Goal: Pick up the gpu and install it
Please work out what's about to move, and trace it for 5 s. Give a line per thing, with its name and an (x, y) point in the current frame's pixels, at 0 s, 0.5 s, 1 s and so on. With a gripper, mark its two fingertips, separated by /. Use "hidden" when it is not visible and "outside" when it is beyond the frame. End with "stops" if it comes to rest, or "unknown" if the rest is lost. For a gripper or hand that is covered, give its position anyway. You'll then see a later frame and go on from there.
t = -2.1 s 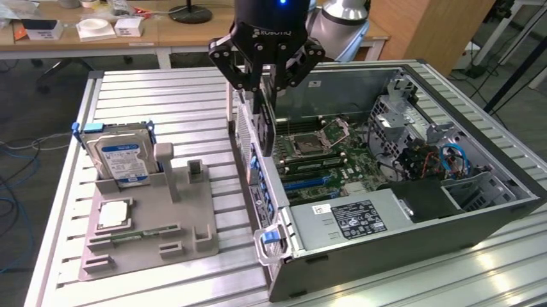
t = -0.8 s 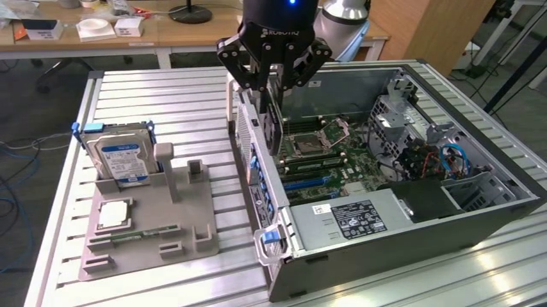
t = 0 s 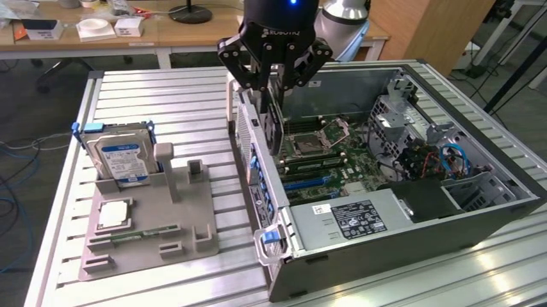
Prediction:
graphics card: (273, 113) (278, 113) (280, 113) (281, 113) (284, 113) (286, 113) (287, 113) stops
gripper: (274, 108)/(262, 109) (278, 108)/(266, 109) (281, 108)/(270, 108) (282, 107)/(271, 108) (285, 107)/(274, 108) (288, 107)/(277, 108) (290, 107)/(279, 107) stops

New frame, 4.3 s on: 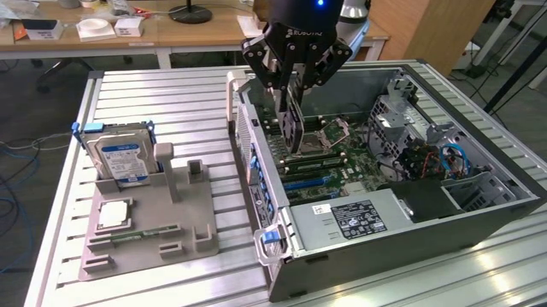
graphics card: (290, 113) (291, 112) (292, 112) (294, 112) (298, 112) (300, 112) (302, 111) (303, 111) (304, 111) stops
gripper: (292, 107)/(281, 108) (293, 107)/(281, 108) (294, 107)/(283, 107) (297, 107)/(286, 107) (301, 106)/(290, 107) (303, 106)/(292, 107) (304, 106)/(293, 106) (306, 106)/(295, 106) (307, 106)/(296, 106) stops

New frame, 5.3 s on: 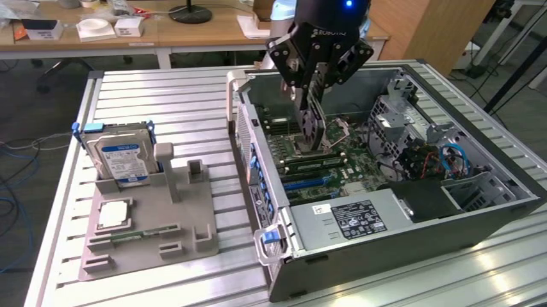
graphics card: (309, 110) (312, 110) (313, 110) (315, 110) (317, 109) (321, 109) (324, 109) (328, 108) (332, 108) (336, 108) (341, 107)
gripper: (312, 105)/(301, 106) (315, 105)/(304, 105) (316, 105)/(305, 105) (318, 105)/(308, 105) (321, 104)/(310, 105) (324, 104)/(314, 105) (327, 104)/(317, 104) (331, 103)/(321, 104) (335, 103)/(325, 103) (339, 103)/(329, 103) (346, 102)/(336, 102)

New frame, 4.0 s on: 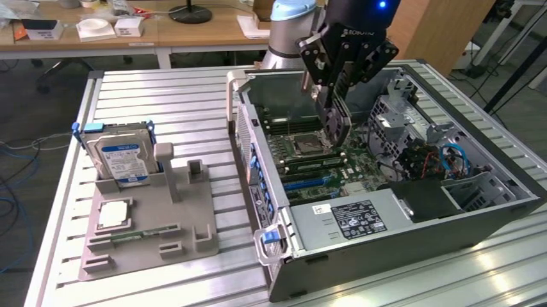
graphics card: (332, 108) (336, 108) (341, 107) (345, 107) (349, 106) (353, 106) (353, 106) (352, 109) (350, 115) (295, 164) (293, 168)
gripper: (335, 103)/(325, 103) (339, 103)/(329, 103) (346, 102)/(336, 102) (351, 101)/(341, 102) (355, 101)/(345, 101) (359, 101)/(349, 101) stops

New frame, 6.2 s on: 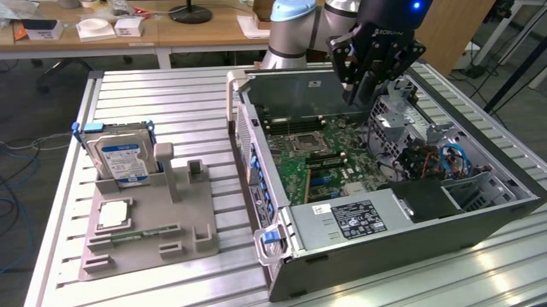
graphics card: (292, 169) (292, 169) (292, 169) (292, 169) (292, 169) (292, 169) (292, 169) (292, 169) (272, 174) (239, 182) (205, 189)
gripper: (361, 100)/(347, 101) (361, 100)/(347, 101) (361, 100)/(347, 101) (361, 100)/(347, 101) (363, 96)/(348, 97) (365, 89)/(350, 90) (353, 89)/(339, 90) (330, 90)/(315, 90) (313, 90)/(299, 90) stops

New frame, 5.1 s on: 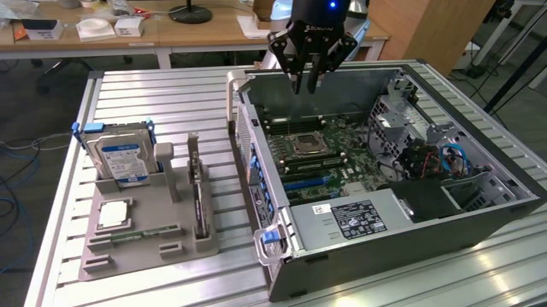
gripper: (309, 90)/(295, 90) (309, 90)/(295, 90) (306, 90)/(298, 90) (302, 90)/(302, 90) (302, 90)/(302, 90) (302, 90)/(302, 90) (302, 90)/(302, 90) (300, 90)/(300, 90) (298, 91)/(297, 91) (294, 91)/(293, 91) (289, 91)/(288, 91)

